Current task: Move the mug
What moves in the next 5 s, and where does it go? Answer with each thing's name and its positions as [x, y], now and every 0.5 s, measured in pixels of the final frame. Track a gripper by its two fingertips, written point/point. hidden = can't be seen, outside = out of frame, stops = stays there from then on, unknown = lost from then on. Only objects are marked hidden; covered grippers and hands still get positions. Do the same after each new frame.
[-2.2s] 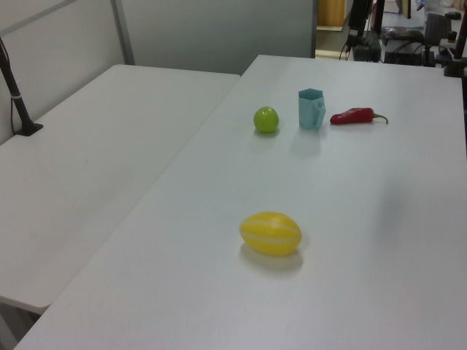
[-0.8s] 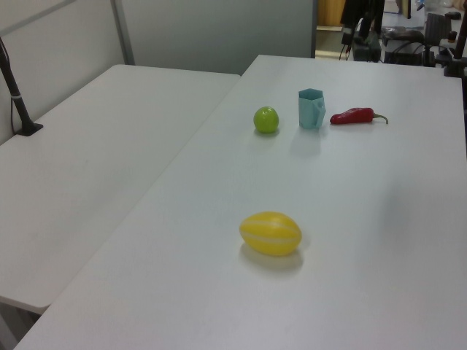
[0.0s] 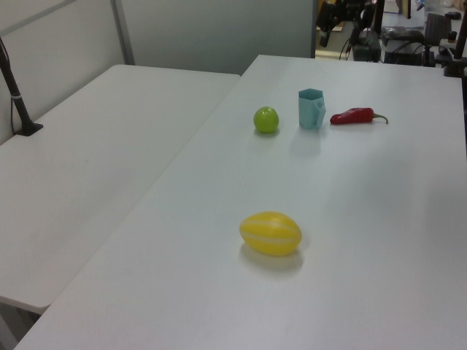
teal hexagonal mug: [312, 109] [312, 109] [312, 109] [312, 109] [312, 109] [312, 109] [311, 108] [309, 108] [309, 107] [307, 102] [302, 74]
gripper: [351, 45]/[324, 47] [342, 64]/[315, 68] [339, 87]/[314, 93] [339, 100]/[315, 106] [332, 110]/[310, 115] [329, 116]/[310, 120] [324, 121]/[312, 124] [321, 123]/[315, 125] [320, 122]/[315, 124] [318, 117]/[312, 119] [313, 91]/[307, 92]

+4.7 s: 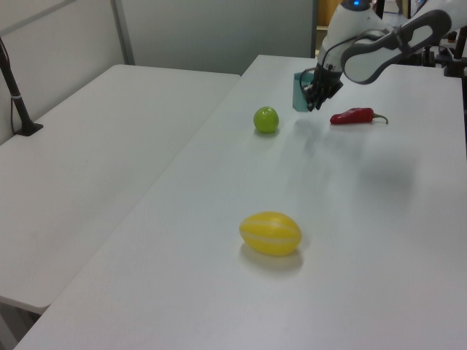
teal hexagonal mug: [305, 92] [301, 64] [305, 56] [315, 86] [336, 121] [348, 145] [351, 155] [355, 157] stops
gripper: [316, 109]/[311, 111] [312, 81]/[306, 82] [321, 71]/[315, 72] [335, 97]/[331, 100] [361, 125]/[361, 129] [372, 150]/[372, 155] [374, 159]/[374, 163] [375, 156]/[375, 165] [380, 147]/[378, 163] [368, 109]/[359, 122] [380, 64]/[364, 74]

